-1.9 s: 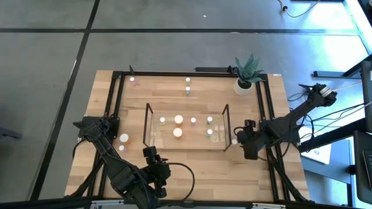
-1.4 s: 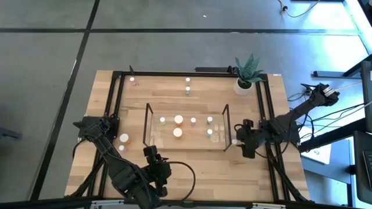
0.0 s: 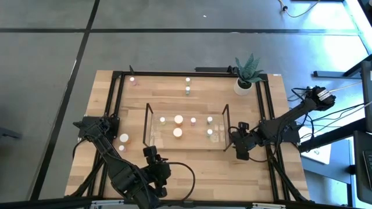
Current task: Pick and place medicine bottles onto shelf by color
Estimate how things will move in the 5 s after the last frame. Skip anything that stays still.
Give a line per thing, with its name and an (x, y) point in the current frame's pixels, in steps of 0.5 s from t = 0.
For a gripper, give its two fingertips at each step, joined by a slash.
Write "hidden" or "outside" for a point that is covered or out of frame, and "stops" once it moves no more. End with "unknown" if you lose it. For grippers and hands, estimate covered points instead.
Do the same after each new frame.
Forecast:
robot's left gripper: (167, 159)/(170, 169) (167, 160)/(170, 169) (167, 160)/(169, 170) (167, 160)/(169, 170) (166, 161)/(169, 171) (161, 168)/(163, 179) (156, 175)/(157, 186) stops
robot's right gripper: (233, 147)/(234, 137) (233, 145)/(234, 139) (233, 147)/(234, 143) (237, 152)/(238, 148) (228, 154)/(228, 148) (203, 163)/(202, 157) (187, 173)/(186, 168) (183, 173)/(182, 168) (182, 174)/(181, 169) (183, 175)/(181, 166) (186, 178)/(184, 168)

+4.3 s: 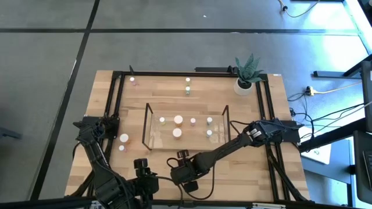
robot's left gripper: (156, 175)/(158, 185) (156, 175)/(157, 186) (154, 176)/(156, 187) (164, 173)/(166, 183) (179, 169)/(180, 178) (181, 167)/(182, 176) stops
robot's right gripper: (182, 175)/(180, 167) (184, 175)/(182, 166) (191, 178)/(189, 168) (207, 179)/(205, 168) (218, 177)/(215, 165) stops

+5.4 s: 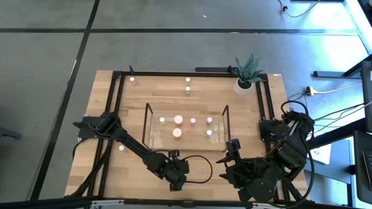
robot's left gripper: (183, 169)/(183, 173) (182, 170)/(182, 174) (181, 163)/(182, 167) (173, 146)/(175, 150) (161, 131)/(164, 134) (163, 128)/(165, 131) stops
robot's right gripper: (220, 175)/(217, 163) (220, 175)/(217, 163) (218, 170)/(216, 158) (216, 166)/(215, 154) (216, 165)/(214, 153) (212, 156)/(212, 144) (209, 151)/(210, 139) (208, 149)/(209, 137) (207, 149)/(208, 137) (208, 155)/(207, 143) (202, 143)/(203, 132)

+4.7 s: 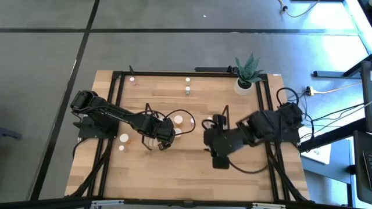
robot's right gripper: (205, 150)/(205, 139) (202, 143)/(202, 132) (197, 144)/(198, 133) stops

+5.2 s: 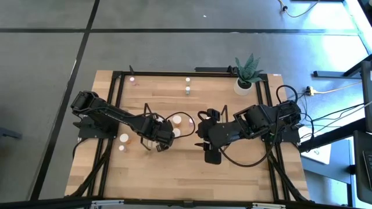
robot's left gripper: (162, 130)/(164, 134) (162, 130)/(164, 134) (162, 129)/(164, 135) (162, 128)/(164, 134) (163, 126)/(165, 132) (151, 138)/(153, 145) (137, 152)/(140, 159) (132, 144)/(135, 151) (116, 143)/(122, 147) (119, 147)/(125, 151) (118, 146)/(124, 149)
robot's right gripper: (195, 145)/(196, 133) (195, 145)/(196, 133) (195, 145)/(196, 133) (195, 145)/(196, 133) (195, 145)/(196, 133) (195, 145)/(196, 133) (192, 145)/(193, 134) (198, 147)/(197, 135) (203, 142)/(201, 130) (203, 142)/(201, 130) (204, 145)/(201, 133)

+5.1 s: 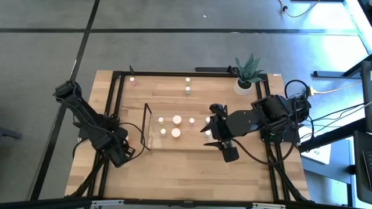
small pink medicine bottle: hidden hidden hidden hidden hidden (147, 164) (171, 146) (189, 131) hidden hidden hidden
robot's left gripper: (118, 146)/(124, 149) (119, 147)/(124, 150) (119, 147)/(124, 150) (120, 150)/(123, 152) (121, 165)/(123, 168) (148, 168)/(149, 173) (172, 137)/(172, 142) (188, 127)/(187, 131) (192, 129)/(191, 133) stops
robot's right gripper: (204, 145)/(201, 133) (207, 151)/(202, 139) (207, 151)/(202, 139) (207, 151)/(202, 139) (209, 150)/(204, 138) (210, 153)/(206, 141) (215, 152)/(211, 140) (216, 148)/(212, 136) (218, 136)/(217, 124) stops

